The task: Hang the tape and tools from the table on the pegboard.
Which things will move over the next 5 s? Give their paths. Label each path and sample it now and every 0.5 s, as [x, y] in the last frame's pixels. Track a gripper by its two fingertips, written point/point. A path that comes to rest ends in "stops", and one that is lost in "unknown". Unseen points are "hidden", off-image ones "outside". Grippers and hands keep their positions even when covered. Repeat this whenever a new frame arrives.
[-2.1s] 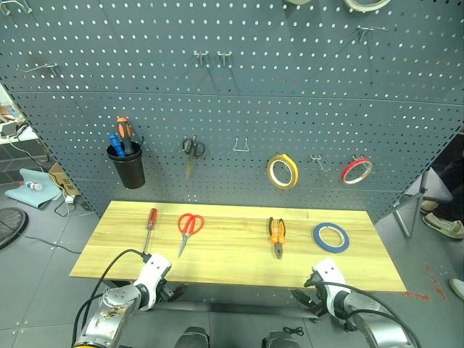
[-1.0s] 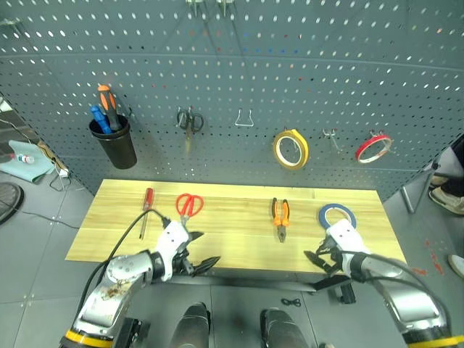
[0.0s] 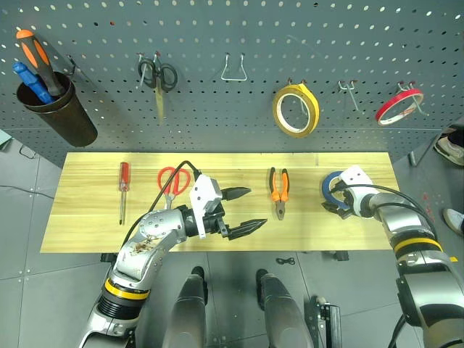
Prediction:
blue tape roll: [339, 189] [341, 189] [358, 165] [371, 122] [355, 112] [358, 112] [364, 114] [362, 113] [362, 112] [367, 114] [362, 114]
orange-handled pliers: [279, 193] [282, 193] [283, 192] [282, 189] [282, 190] [283, 189] [285, 190] [278, 176] [261, 141] [260, 30] [257, 11]
red-handled screwdriver: [123, 192] [126, 190] [126, 188] [125, 187] [127, 187] [128, 185] [131, 182] stops
left gripper: [268, 220]/[252, 190] [270, 216]/[253, 186] [273, 178]/[255, 155] [274, 123]/[255, 110] [259, 151]/[241, 136] [227, 207]/[212, 186] [212, 216]/[196, 198] [208, 206]/[192, 190] [199, 178]/[184, 167] [175, 78]/[165, 78] [179, 83]/[168, 83]
right gripper: [322, 204]/[332, 189] [326, 203]/[334, 191] [338, 184]/[345, 177] [341, 148]/[354, 139] [316, 164]/[334, 156] [286, 198]/[304, 195] [274, 186]/[293, 180] [264, 161]/[279, 155] [239, 110]/[254, 103] [236, 4]/[255, 0] [233, 0]/[254, 0]

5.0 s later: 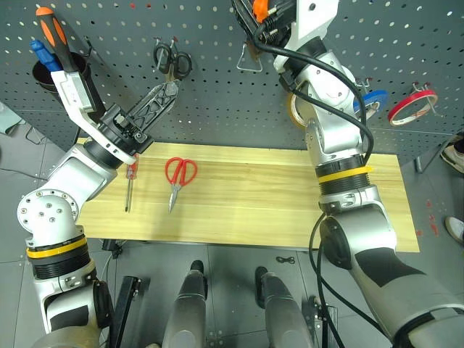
blue tape roll: [362, 114] [365, 115] [364, 116] [366, 115] [360, 115] [351, 113] [348, 112] [351, 112] hidden hidden hidden
orange-handled pliers: [257, 11] [258, 22] [259, 36] [261, 42] [261, 42] [253, 43] stops
red-handled scissors: [178, 182] [179, 181] [181, 181] [182, 180] [182, 180] [179, 182] [180, 180] [181, 162] [177, 129] [173, 96] [174, 86]
left gripper: [179, 83]/[168, 83] [183, 106]/[169, 103] [187, 136]/[170, 128] [187, 183]/[165, 171] [186, 196]/[160, 187] [183, 196]/[165, 191] [177, 192]/[170, 190] [177, 179]/[171, 176] [175, 152]/[169, 150] [173, 126]/[166, 123] [172, 141]/[151, 137]
right gripper: [233, 0]/[254, 0] [240, 30]/[265, 20] [247, 66]/[278, 46] [251, 131]/[273, 102] [241, 189]/[251, 157] [244, 217]/[251, 183] [251, 206]/[260, 173] [255, 176]/[269, 142] [253, 133]/[272, 97] [251, 90]/[276, 52] [247, 105]/[270, 67]

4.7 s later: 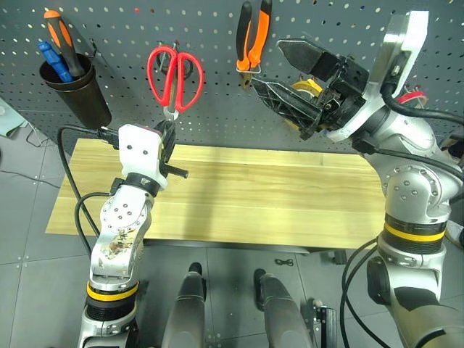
blue tape roll: hidden [352, 113] [355, 115] [353, 114] [353, 108] [360, 104] [365, 104] [369, 104] [373, 108] [377, 113] [376, 116]
orange-handled pliers: [252, 43] [252, 43] [255, 43] [254, 42] [252, 35] [252, 29] [253, 29] [255, 28] [264, 30] [272, 34] [276, 39]
red-handled scissors: [173, 91] [174, 83] [176, 79] [174, 78] [169, 73] [168, 67] [168, 66] [167, 65] [177, 65] [185, 68] [190, 70]
red-handled screwdriver: [131, 180] [131, 180] [132, 179] [130, 178] [127, 175] [126, 172] [130, 173] [143, 165] [101, 81] hidden hidden
left gripper: [173, 122]/[166, 120] [171, 153]/[141, 148] [154, 171]/[116, 166] [141, 174]/[104, 171] [143, 170]/[107, 167] [137, 168]/[113, 167] [135, 168]/[127, 167] [150, 164]/[142, 162] [111, 87]/[100, 85] [75, 11]/[56, 10] [83, 3]/[50, 3]
right gripper: [250, 79]/[277, 42] [244, 122]/[265, 83] [226, 155]/[242, 118] [211, 169]/[226, 134] [219, 163]/[235, 128] [227, 158]/[243, 124] [231, 161]/[246, 127] [235, 154]/[252, 121] [230, 108]/[252, 76] [218, 61]/[245, 28] [212, 41]/[241, 9]

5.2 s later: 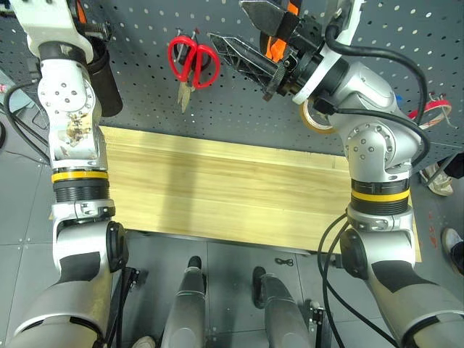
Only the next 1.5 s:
blue tape roll: [376, 117] [376, 117] [367, 117] [361, 116]
left gripper: [87, 0]/[47, 0] [102, 0]/[36, 0] [167, 152]/[135, 136] [200, 223]/[183, 201]
right gripper: [209, 33]/[239, 2] [220, 57]/[247, 25] [261, 169]/[279, 141] [283, 217]/[301, 194]

